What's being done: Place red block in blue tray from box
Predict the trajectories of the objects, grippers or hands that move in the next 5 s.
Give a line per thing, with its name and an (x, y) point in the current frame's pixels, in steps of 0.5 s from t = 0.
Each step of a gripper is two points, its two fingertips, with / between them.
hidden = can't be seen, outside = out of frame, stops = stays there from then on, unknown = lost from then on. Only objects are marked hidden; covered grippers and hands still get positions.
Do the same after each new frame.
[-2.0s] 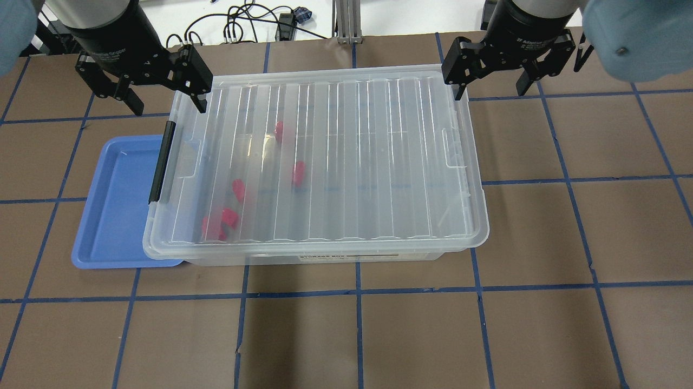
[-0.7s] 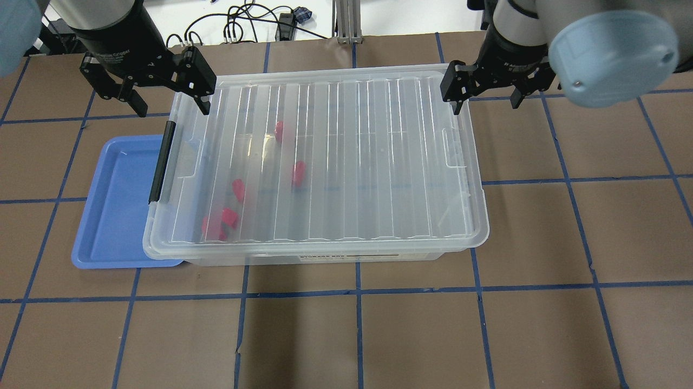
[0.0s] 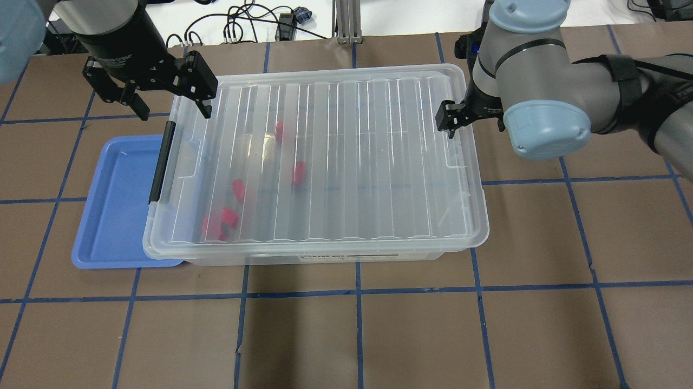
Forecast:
clear plastic box lid: (317, 158) (322, 157) (340, 155) (373, 152) (397, 151) (420, 151) (432, 150) stops
robot's left gripper: (149, 115)/(207, 113) (147, 122)/(205, 120) (148, 124)/(205, 122) (152, 130)/(208, 128) (157, 133)/(213, 129) (186, 142)/(240, 132) (212, 147)/(259, 138) (206, 158)/(249, 146) (215, 172)/(255, 160) (217, 184)/(255, 172) (223, 193)/(260, 182)
robot's right gripper: (454, 130)/(500, 125) (469, 132)/(515, 122) (489, 129)/(536, 119) (519, 126)/(567, 116) (562, 125)/(611, 113) (573, 121)/(623, 108) (515, 87)/(565, 83) (478, 72)/(533, 70) stops

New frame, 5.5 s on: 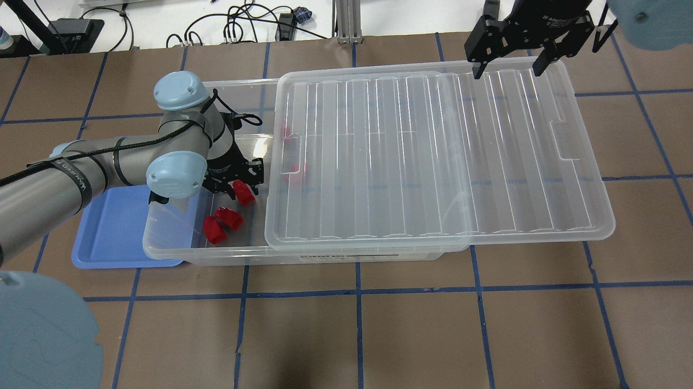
clear plastic box lid: (432, 150) (432, 150) (432, 150) (432, 150) (432, 150) (432, 150) (432, 150) (432, 150) (427, 150) (421, 150) (395, 152)
red block: (243, 192) (237, 177) (223, 144) (182, 125) (125, 140) (125, 171) (141, 185) stops
robot's left gripper: (232, 195)/(257, 190) (235, 184)/(249, 181) (220, 146)/(236, 143) (177, 116)/(194, 114) (114, 142)/(128, 142) (117, 169)/(131, 170) (103, 144)/(139, 147) (118, 109)/(167, 111) (169, 125)/(223, 125) (160, 127)/(215, 124) (149, 126)/(205, 122)
robot's right gripper: (479, 73)/(534, 71) (479, 72)/(534, 70) (479, 73)/(534, 72) (495, 73)/(550, 71) (578, 79)/(632, 76) (611, 116)/(661, 108) (605, 142)/(653, 133) (597, 151)/(644, 143) (594, 153)/(640, 145) (585, 151)/(631, 143) (552, 148)/(597, 138)

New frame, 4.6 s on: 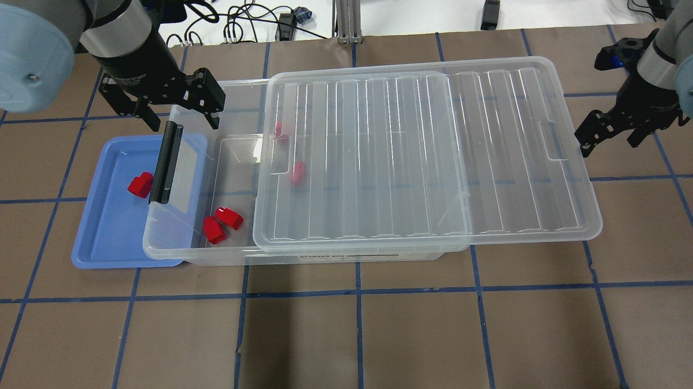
clear plastic box lid: (420, 150) (386, 152) (353, 155) (323, 157) stops
robot's right gripper: (579, 151)/(625, 143) (542, 146)/(587, 137) (508, 147)/(552, 136) (487, 147)/(531, 134) (488, 122)/(535, 108) (458, 93)/(510, 81) (451, 91)/(505, 81) (452, 87)/(505, 77) (452, 84)/(506, 74) (452, 78)/(507, 73) (452, 72)/(507, 67)

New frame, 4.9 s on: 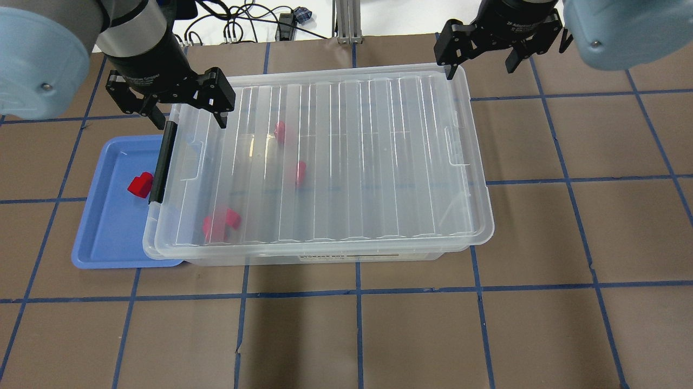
robot's left gripper: (166, 125)/(222, 123) (165, 125)/(221, 123) (164, 123)/(221, 122) (165, 122)/(221, 120) (162, 121)/(218, 121) (149, 117)/(204, 121) (145, 118)/(200, 123) (151, 116)/(205, 119) (152, 112)/(207, 114) (148, 118)/(204, 121) (148, 116)/(204, 120)
robot's right gripper: (452, 72)/(507, 67) (452, 76)/(508, 71) (461, 95)/(518, 90) (464, 98)/(522, 93) (462, 95)/(519, 90) (460, 91)/(517, 86) stops

